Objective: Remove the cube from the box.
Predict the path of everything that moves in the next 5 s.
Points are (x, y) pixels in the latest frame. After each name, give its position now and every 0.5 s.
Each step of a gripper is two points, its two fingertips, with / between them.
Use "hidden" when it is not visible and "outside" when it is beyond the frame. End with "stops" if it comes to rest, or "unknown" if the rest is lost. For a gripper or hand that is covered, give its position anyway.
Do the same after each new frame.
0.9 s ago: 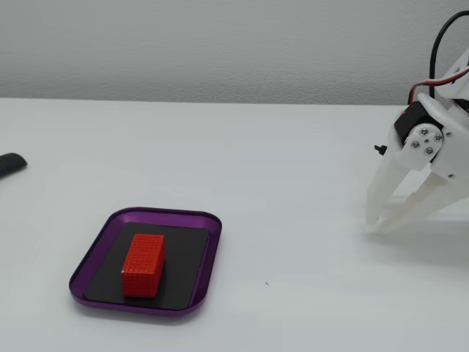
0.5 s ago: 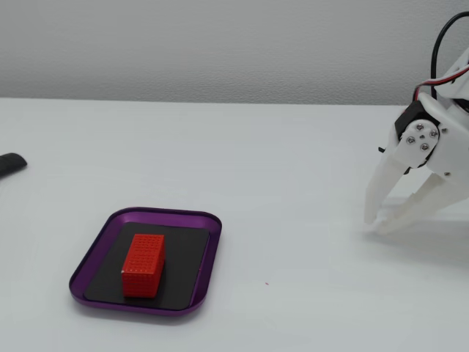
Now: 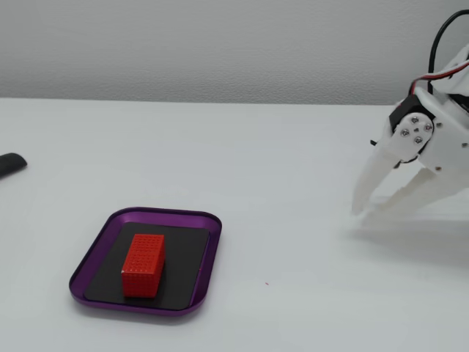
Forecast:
red block: (144, 266) (144, 266) (144, 266) (144, 266) (144, 266) (146, 265) (143, 169) (222, 133) (321, 206) (333, 239) (329, 240)
white robot gripper: (355, 213)/(364, 224) (314, 122)/(331, 144) (232, 168)/(273, 186) (150, 214)/(215, 228) (119, 246)/(183, 256) (123, 269)/(168, 275) (119, 174)/(164, 185) (200, 138)/(242, 149) (300, 209)/(339, 221) (313, 243)/(354, 248) (303, 189)/(350, 203)

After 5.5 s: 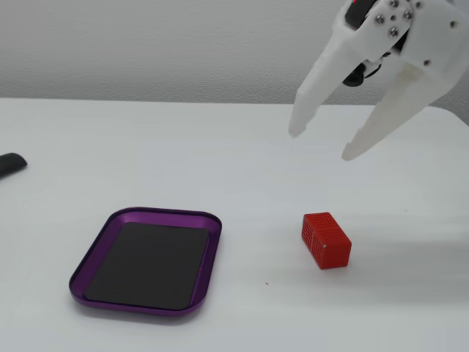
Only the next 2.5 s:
white robot gripper: (294, 135)/(346, 158) (309, 157)/(345, 175) (325, 178)/(344, 192) (336, 194)/(343, 204) stops

